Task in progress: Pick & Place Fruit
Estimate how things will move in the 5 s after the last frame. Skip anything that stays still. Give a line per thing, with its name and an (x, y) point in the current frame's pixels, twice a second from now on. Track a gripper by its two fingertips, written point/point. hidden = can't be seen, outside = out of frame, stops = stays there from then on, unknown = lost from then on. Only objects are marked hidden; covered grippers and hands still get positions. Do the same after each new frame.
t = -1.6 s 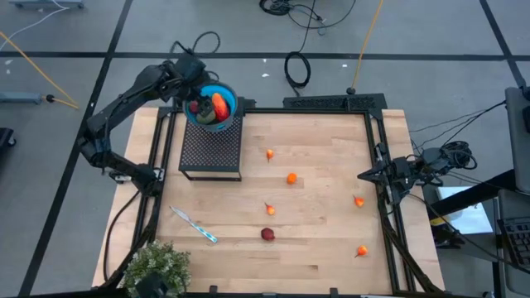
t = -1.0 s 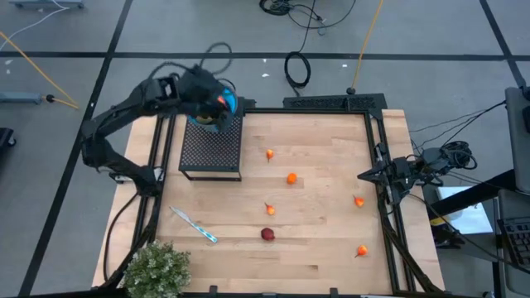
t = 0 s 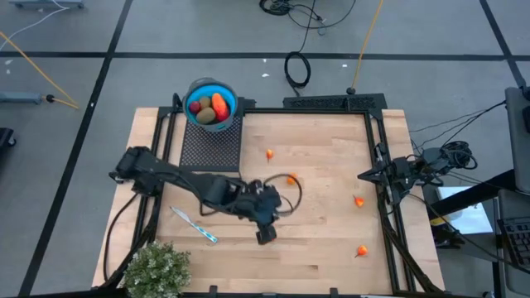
dark red pomegranate: (267, 234) hidden hidden hidden hidden hidden hidden hidden hidden hidden (301, 190)
robot's left gripper: (278, 213)/(280, 219) (275, 232)/(273, 238) (272, 228)/(268, 241) (274, 228)/(266, 243) (272, 226)/(264, 241) (272, 227)/(264, 242) (271, 227)/(267, 235) (272, 224)/(267, 233) (291, 213)/(287, 223) (310, 195)/(307, 206) (305, 189)/(302, 202)

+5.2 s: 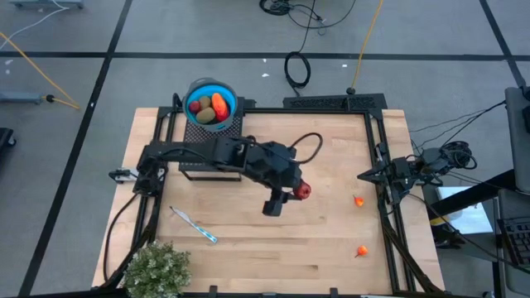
dark red pomegranate: (301, 190) (296, 202) (290, 213) (286, 220) (289, 210) (292, 199) hidden (238, 100) hidden hidden hidden
robot's left gripper: (305, 186)/(301, 199) (308, 201)/(298, 213) (285, 231)/(267, 240) (303, 216)/(286, 230) (304, 180)/(286, 197) (313, 210)/(304, 223) (258, 158)/(261, 170) (241, 115)/(246, 124) (218, 86)/(226, 93) (208, 88)/(217, 91) (204, 97)/(213, 101)

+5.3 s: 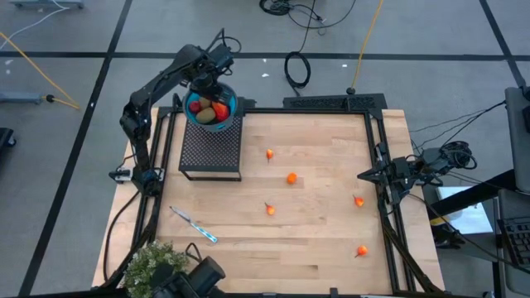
robot's left gripper: (204, 96)/(213, 101) (201, 95)/(210, 99) (200, 94)/(212, 100) (207, 90)/(214, 95) (216, 111)/(217, 111) (234, 132)/(234, 132) (249, 152)/(249, 152) (233, 165)/(233, 165) (214, 172)/(214, 173) (210, 181)/(210, 182) (210, 183)/(210, 184)
robot's right gripper: (357, 177)/(357, 177) (357, 177)/(357, 177) (358, 177)/(358, 177) (359, 176)/(359, 176) (360, 176)/(360, 175) (363, 185)/(363, 184) (340, 199)/(340, 199) (322, 200)/(322, 200) (302, 191)/(302, 191) (286, 184)/(286, 184) (285, 185)/(285, 176)

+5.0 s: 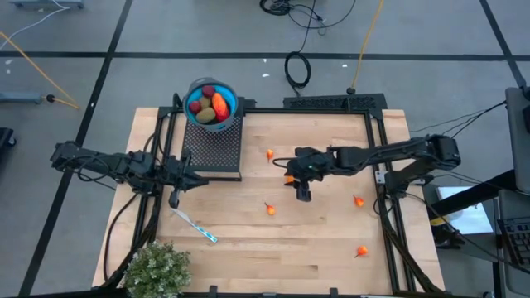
small orange: (291, 178) (291, 178) (291, 178) (291, 178) (291, 178) (291, 180) (277, 180) (264, 156) (271, 145) (270, 139) (270, 145)
robot's left gripper: (210, 183)/(210, 184) (210, 183)/(210, 184) (210, 181)/(210, 182) (211, 180)/(210, 181) (211, 180)/(211, 181) (211, 181)/(211, 181) (211, 181)/(211, 181) (211, 180)/(211, 182) (211, 174)/(211, 175) (211, 173)/(211, 175) (216, 174)/(215, 175)
robot's right gripper: (285, 185)/(285, 176) (291, 182)/(289, 167) (293, 184)/(292, 169) (291, 185)/(290, 170) (291, 184)/(290, 173) (289, 185)/(289, 178) (274, 186)/(275, 181) (259, 159)/(258, 158) (269, 144)/(264, 145) (267, 141)/(263, 138) (265, 150)/(263, 140)

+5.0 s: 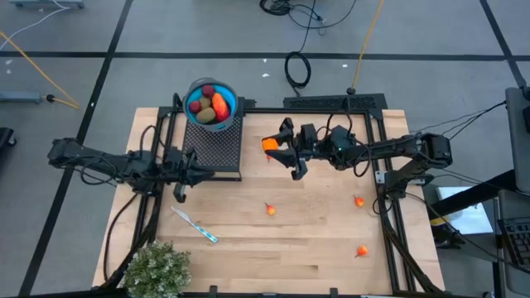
small orange: (270, 145) (262, 165) (263, 172) (265, 180) (267, 186) (269, 183) stops
robot's left gripper: (216, 174)/(215, 175) (233, 179)/(233, 180) (259, 178)/(257, 186) (264, 180)/(262, 190) (264, 182)/(262, 193) (256, 172)/(256, 182) (259, 170)/(258, 177) (270, 171)/(268, 178) (283, 183)/(281, 191) (282, 180)/(280, 186) (282, 181)/(280, 186)
robot's right gripper: (265, 150)/(263, 140) (258, 170)/(256, 160) (258, 186)/(256, 175) (258, 194)/(256, 183) (259, 194)/(257, 184) (263, 188)/(263, 177) (263, 186)/(263, 176) (263, 186)/(263, 175) (263, 183)/(263, 172) (263, 187)/(263, 177) (263, 188)/(263, 177)

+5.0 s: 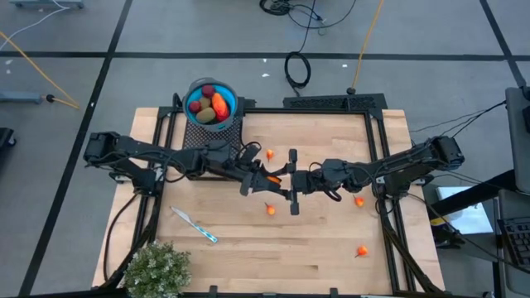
small orange: (273, 182) (273, 181) (273, 183) (272, 183) (273, 177) (273, 166) (263, 149) (238, 116) (228, 100) (223, 97) (218, 94)
robot's left gripper: (282, 181)/(280, 186) (281, 180)/(281, 184) (281, 182)/(280, 186) (280, 184)/(280, 188) (281, 179)/(281, 182) (284, 165)/(284, 169) (272, 145)/(273, 150) (244, 111)/(248, 115) (233, 94)/(238, 100) (229, 89)/(235, 96) (224, 89)/(231, 95)
robot's right gripper: (263, 188)/(263, 177) (264, 192)/(263, 178) (267, 198)/(267, 181) (287, 202)/(286, 185) (304, 205)/(303, 196) (319, 200)/(319, 200) (335, 200)/(335, 199) (338, 204)/(338, 204) (331, 195)/(331, 195) stops

